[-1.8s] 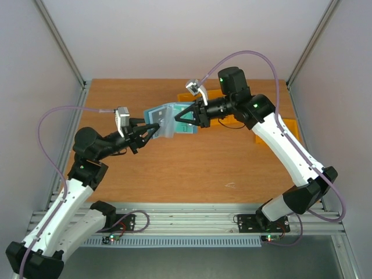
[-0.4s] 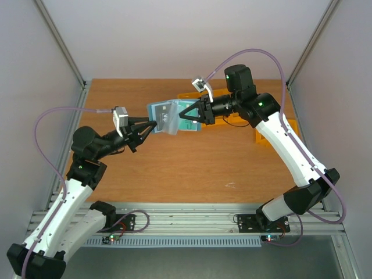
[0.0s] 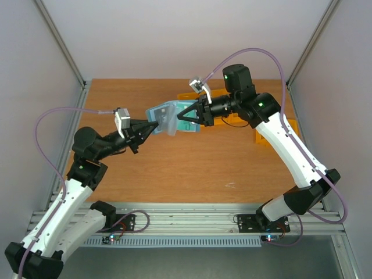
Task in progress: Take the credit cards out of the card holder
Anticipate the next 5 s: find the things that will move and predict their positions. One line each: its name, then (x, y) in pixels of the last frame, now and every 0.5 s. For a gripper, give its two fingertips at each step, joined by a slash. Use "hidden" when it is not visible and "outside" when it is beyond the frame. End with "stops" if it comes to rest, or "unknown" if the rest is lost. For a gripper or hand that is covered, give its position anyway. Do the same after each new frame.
blue card holder: (173, 117) (171, 114) (172, 117) (172, 119) (172, 121) (173, 124) (173, 127) (174, 127) (174, 128) (170, 127) (157, 128)
black VIP card: (162, 118) (162, 113) (164, 117) (164, 120) (164, 121) (164, 124) (164, 127) (164, 128) (164, 129) (163, 130) (159, 130)
robot's left gripper: (158, 122)/(158, 123) (154, 119)/(155, 120) (156, 122)/(156, 123) (158, 125)/(158, 126) (157, 126)/(158, 126) (154, 122)/(157, 128) (151, 118)/(152, 120) (150, 118)/(151, 119) (154, 119)/(155, 122) (161, 126)/(163, 130) (148, 124)/(149, 126)
robot's right gripper: (178, 117)/(178, 116) (185, 114)/(191, 100) (176, 121)/(185, 99) (168, 116)/(172, 106) (170, 114)/(170, 112) (171, 116)/(171, 115) (173, 120)/(173, 119) (173, 121)/(173, 120) (172, 121)/(172, 120) (171, 119)/(171, 118) (184, 113)/(192, 99)

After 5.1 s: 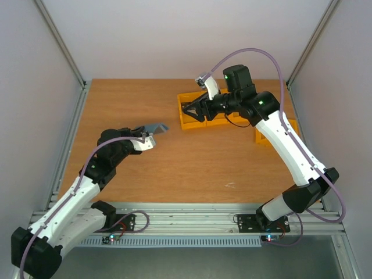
blue card holder: (154, 128) (161, 121) (162, 121) (167, 115) (167, 116) (159, 125) (156, 127) (157, 129) (158, 129) (161, 128) (165, 133)
black VIP card: (159, 130) (164, 123) (170, 123) (176, 116) hidden (161, 129) (162, 130) (164, 132) (165, 132) (165, 130) (163, 128)
robot's left gripper: (144, 127)/(144, 128) (149, 125)/(150, 126) (154, 124)/(155, 125) (140, 115)/(148, 118) (140, 118)/(146, 121) (158, 128)/(161, 131) (153, 127)/(156, 129) (158, 132)/(160, 136) (159, 135)/(159, 135) stops
robot's right gripper: (185, 113)/(193, 100) (177, 126)/(183, 110) (174, 126)/(179, 111) (175, 119)/(176, 118) (182, 118)/(183, 117) (164, 126)/(164, 125) (163, 128)/(163, 127) (165, 132)/(165, 130) (166, 132)/(166, 128) (171, 131)/(170, 126) (178, 128)/(177, 127)

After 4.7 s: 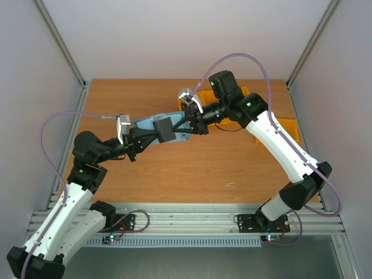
blue card holder: (162, 128) (168, 138) (173, 148) (175, 157) (177, 160) (179, 163) stops
black VIP card: (164, 130) (161, 127) (158, 124) (158, 123) (158, 123) (158, 124) (167, 122) (182, 118) (197, 114) (193, 109) (191, 108)
robot's left gripper: (157, 133)/(158, 133) (156, 133)/(156, 133) (152, 129)/(152, 129) (150, 124)/(150, 124) (150, 124)/(150, 125) (152, 127)/(152, 128) (153, 128)/(153, 128) (142, 113)/(154, 128) (114, 135)/(133, 130) (112, 147)/(131, 140) (113, 146)/(131, 140)
robot's right gripper: (173, 129)/(173, 127) (186, 122)/(186, 121) (185, 138)/(186, 137) (181, 160)/(183, 159) (202, 147)/(211, 143) (176, 126)/(177, 111) (165, 123)/(165, 121) (170, 118)/(170, 117) (192, 107)/(192, 107) (191, 98)/(191, 98) (192, 100)/(192, 99)

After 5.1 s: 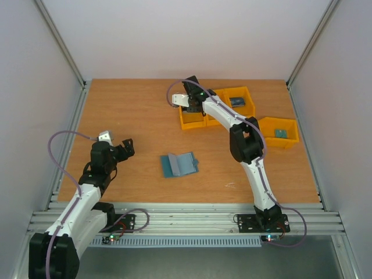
blue card holder: (180, 164) (180, 164) (180, 164) (180, 164) (180, 164) (180, 164) (179, 165) (177, 167) (177, 151) (179, 123) (179, 125)
robot's left gripper: (113, 147)/(131, 140) (112, 147)/(131, 140) (112, 147)/(130, 140) (114, 146)/(133, 140) (136, 145)/(152, 147) (153, 157)/(168, 161) (166, 160)/(178, 168) (169, 160)/(172, 163) (169, 141)/(169, 141) (164, 119)/(165, 120) (165, 121)/(165, 122)
robot's right gripper: (192, 101)/(192, 101) (191, 102)/(191, 101) (193, 107)/(190, 99) (194, 107)/(191, 94) (192, 95)/(201, 82) (188, 156)/(195, 150) (185, 164)/(188, 162) (176, 162)/(179, 161) (190, 132)/(195, 126) (198, 123)/(202, 109) (194, 128)/(196, 117)

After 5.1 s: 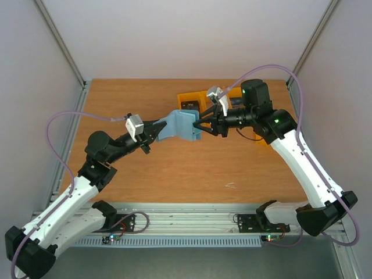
blue card holder: (179, 125) (178, 126) (163, 124) (158, 122) (166, 124) (169, 131) (170, 121) (160, 118) (159, 123) (166, 131) (174, 122)
teal VIP card: hidden (190, 124) hidden (164, 120) (173, 125) (183, 131) (182, 121) (169, 118) (167, 124) (173, 133) (182, 124)
robot's left gripper: (165, 121)/(165, 122) (165, 122)/(166, 123) (154, 109)/(170, 130) (148, 112)/(166, 125) (147, 114)/(155, 120) (156, 125)/(159, 131) (157, 124)/(164, 148) (151, 114)/(167, 131) (156, 121)/(157, 122) (161, 131)/(162, 132) (151, 117)/(160, 127)
robot's right gripper: (194, 126)/(196, 118) (184, 129)/(186, 123) (169, 124)/(169, 122) (167, 124)/(167, 123) (170, 126)/(171, 124) (179, 137)/(179, 136) (178, 123)/(178, 121) (164, 119)/(165, 117) (165, 124)/(165, 123) (177, 131)/(179, 120) (182, 126)/(183, 125)

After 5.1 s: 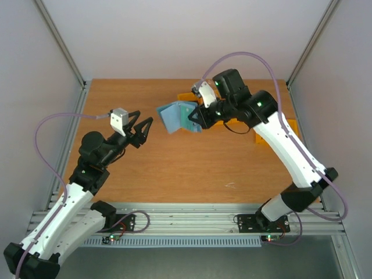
blue card holder: (179, 116) (168, 127) (163, 129) (163, 132) (164, 132) (165, 131) (165, 132) (168, 132) (175, 134) (180, 142) (178, 155)
teal VIP card: (187, 117) (176, 128) (170, 132) (169, 136) (168, 136) (168, 136) (170, 137) (170, 136) (169, 134) (165, 129) (163, 126)
robot's left gripper: (140, 112)/(152, 119) (162, 131)/(166, 138) (162, 133)/(165, 139) (166, 144)/(166, 145) (166, 145)/(166, 146) (165, 141)/(166, 145) (164, 141)/(165, 143) (164, 141)/(164, 141) (163, 139)/(163, 139) (158, 133)/(158, 133) (158, 132)/(158, 133)
robot's right gripper: (190, 117)/(191, 116) (177, 127)/(178, 126) (172, 132)/(173, 130) (171, 135)/(171, 133) (176, 138)/(175, 132) (175, 136)/(175, 134) (177, 136)/(177, 135) (180, 134)/(180, 132) (191, 128)/(191, 127) (199, 128)/(200, 128) (185, 146)/(191, 147)

